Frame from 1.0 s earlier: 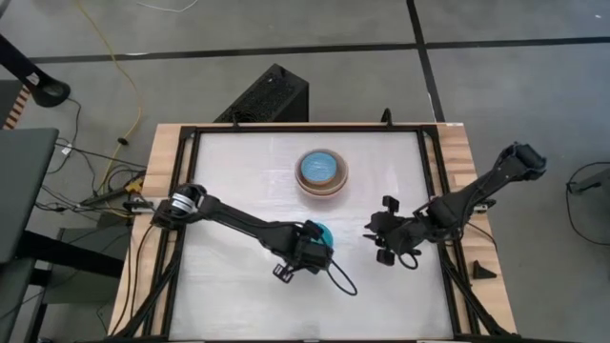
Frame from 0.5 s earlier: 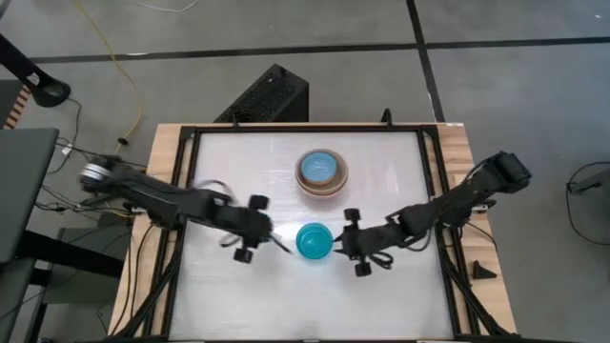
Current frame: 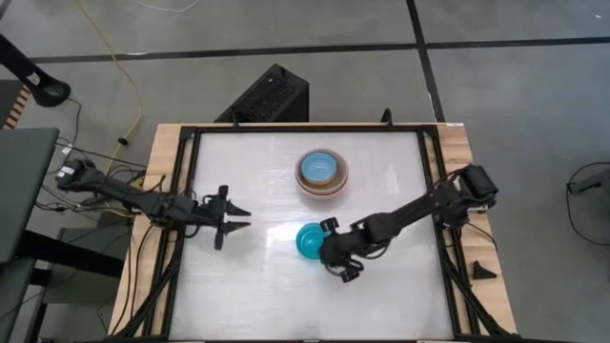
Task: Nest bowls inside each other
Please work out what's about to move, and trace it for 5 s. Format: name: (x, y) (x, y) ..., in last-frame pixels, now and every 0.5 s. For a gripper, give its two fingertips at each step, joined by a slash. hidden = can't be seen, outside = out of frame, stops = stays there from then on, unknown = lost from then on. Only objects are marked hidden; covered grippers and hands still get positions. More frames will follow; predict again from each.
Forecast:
teal bowl: (315, 240) (315, 240) (320, 234) (322, 184) (323, 155) (322, 158) (319, 164) stops
robot's right gripper: (326, 259)/(323, 251) (327, 262)/(323, 254) (326, 255)/(326, 254) (319, 194)/(319, 193) (317, 171)/(317, 171) (318, 175)/(318, 174) (317, 181)/(318, 176) (318, 182)/(321, 173) (337, 195)/(338, 184) (355, 224)/(355, 217) (358, 227)/(357, 221)

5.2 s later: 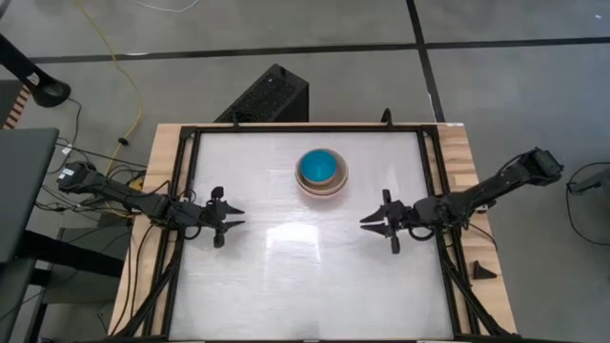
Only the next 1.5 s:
robot's right gripper: (360, 228)/(359, 222) (367, 223)/(367, 223) (372, 219)/(372, 218) (375, 216)/(375, 215)

